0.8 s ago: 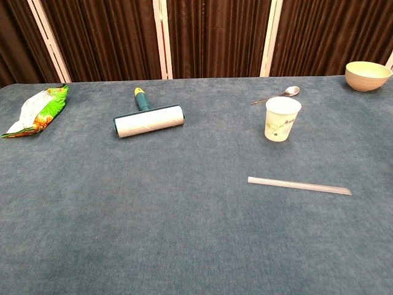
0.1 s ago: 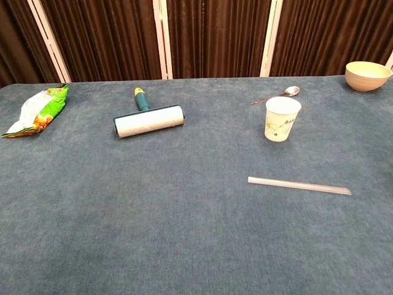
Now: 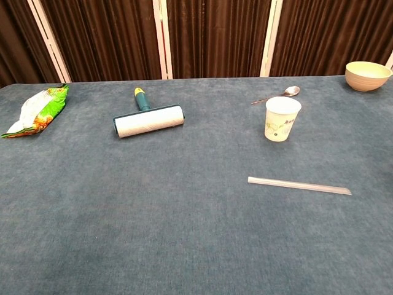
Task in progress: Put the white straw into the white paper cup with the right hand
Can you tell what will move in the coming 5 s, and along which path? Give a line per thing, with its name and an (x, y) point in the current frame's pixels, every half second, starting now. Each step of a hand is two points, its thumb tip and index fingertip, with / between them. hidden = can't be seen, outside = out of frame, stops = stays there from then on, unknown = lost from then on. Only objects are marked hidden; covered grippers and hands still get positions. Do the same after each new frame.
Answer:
white translucent straw: (300, 186) (300, 186) (300, 186) (300, 186) (300, 186) (300, 186) (300, 186) (300, 186) (299, 180) (287, 144) (295, 45)
right robot hand: outside outside (313, 147)/(305, 127) (291, 168)/(286, 152) (286, 180)/(283, 166) (283, 188)/(282, 176) (284, 190)/(285, 179) (286, 189)/(289, 182) (287, 182)/(288, 176) (277, 143)/(279, 138) (293, 25)/(298, 26)

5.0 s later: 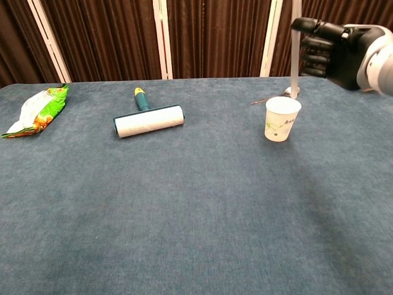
white translucent straw: (295, 45) (300, 46) (293, 52) (297, 53) (292, 66) (294, 65) (305, 59) (286, 95) (289, 96) stops
right robot hand: (293, 25)/(298, 26) (298, 34)/(303, 36) (291, 43)/(295, 45) (296, 44)/(300, 47) (289, 58)/(294, 61) (291, 57)/(296, 59) (300, 50)/(305, 52) (295, 52)/(305, 60) (314, 50)/(325, 65) (365, 11)/(373, 25) outside

